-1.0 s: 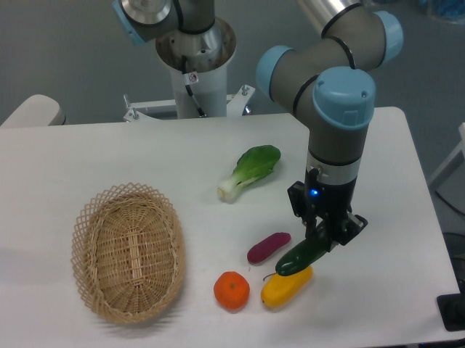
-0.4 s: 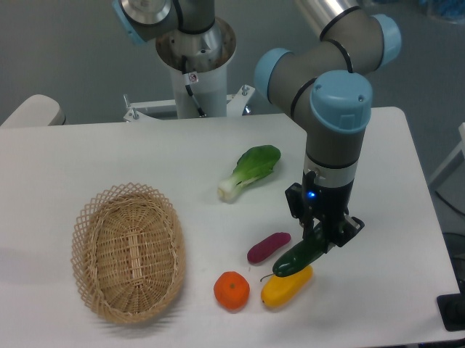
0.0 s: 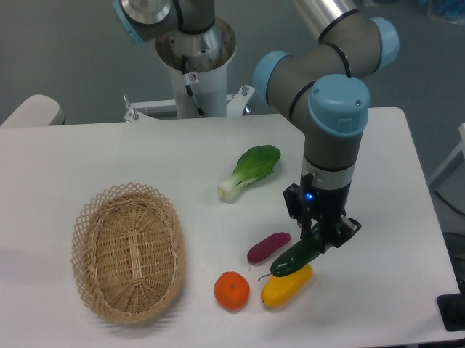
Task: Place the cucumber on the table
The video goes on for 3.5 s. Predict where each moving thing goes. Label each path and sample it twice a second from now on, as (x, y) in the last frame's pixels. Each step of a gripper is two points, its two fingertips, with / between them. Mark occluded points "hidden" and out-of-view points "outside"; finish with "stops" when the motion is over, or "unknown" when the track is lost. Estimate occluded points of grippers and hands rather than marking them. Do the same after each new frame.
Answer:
dark green cucumber: (298, 255) (306, 250) (327, 238) (333, 224) (320, 210) (314, 211) (308, 211) (305, 212)
gripper: (321, 247)/(310, 240) (322, 242)/(312, 233) (349, 237)/(342, 228) (353, 226)/(348, 217) (334, 213)/(330, 204) (324, 212)/(318, 202) (323, 214)/(314, 199) (341, 227)/(317, 197)

